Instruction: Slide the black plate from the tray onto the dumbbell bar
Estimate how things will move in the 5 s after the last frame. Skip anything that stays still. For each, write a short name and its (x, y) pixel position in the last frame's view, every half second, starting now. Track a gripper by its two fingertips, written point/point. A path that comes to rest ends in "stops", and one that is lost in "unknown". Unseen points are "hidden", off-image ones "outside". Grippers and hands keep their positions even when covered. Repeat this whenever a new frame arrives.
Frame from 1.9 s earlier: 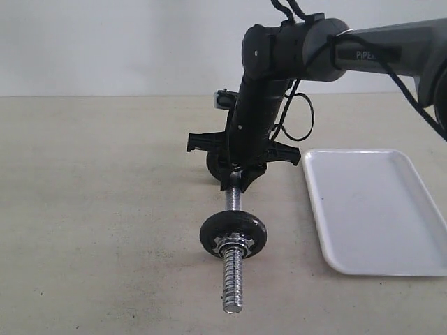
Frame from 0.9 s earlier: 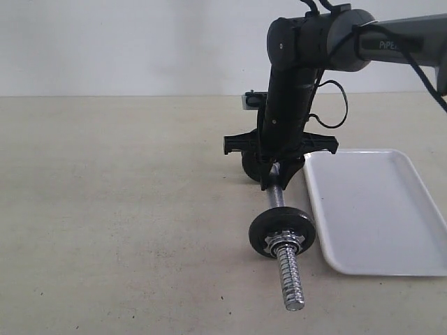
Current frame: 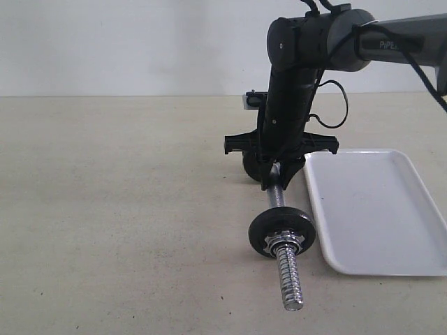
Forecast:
dumbbell with black plates: (276, 198) (276, 198) (271, 198) (268, 198) stops
robot's right gripper: (265, 189)/(280, 189) (257, 189)/(284, 189) (254, 188)/(285, 189) (254, 188)/(285, 189) (250, 170)/(281, 171) (279, 114)/(281, 114) (414, 114)/(414, 114) outside outside stops

